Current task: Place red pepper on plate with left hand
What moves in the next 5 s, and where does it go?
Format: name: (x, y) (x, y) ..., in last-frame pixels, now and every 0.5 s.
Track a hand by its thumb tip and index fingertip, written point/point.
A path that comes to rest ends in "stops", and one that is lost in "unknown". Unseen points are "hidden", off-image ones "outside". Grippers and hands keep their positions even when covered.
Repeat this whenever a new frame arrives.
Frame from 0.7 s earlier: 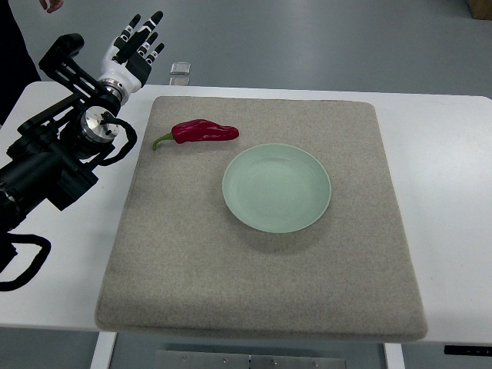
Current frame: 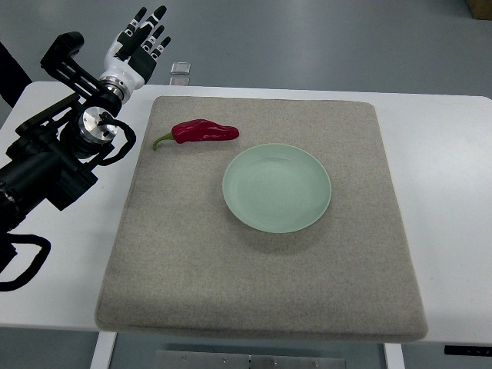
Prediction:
red pepper: (201, 131) (201, 131) (201, 131) (201, 131) (201, 131) (201, 131) (201, 131) (198, 136) (205, 135) (244, 132) (285, 156)
left robot hand: (155, 21)/(145, 8) (178, 38)/(164, 15) (202, 56)/(183, 21) (213, 79)/(199, 37) (207, 112)/(209, 67) (200, 144)/(220, 98) (198, 150)/(219, 112) (199, 148)/(214, 124) (209, 141)/(220, 126) (245, 138)/(258, 124) (283, 163)/(300, 147)

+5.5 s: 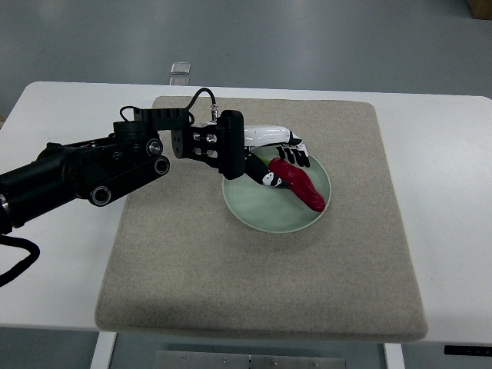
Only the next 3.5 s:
left robot hand: (288, 185)/(309, 165) (283, 183)/(308, 154) (249, 145)/(258, 106) (214, 106)/(207, 57) (198, 65)/(182, 32) (186, 24)/(165, 15) (183, 25)/(164, 15) (181, 25)/(163, 15)

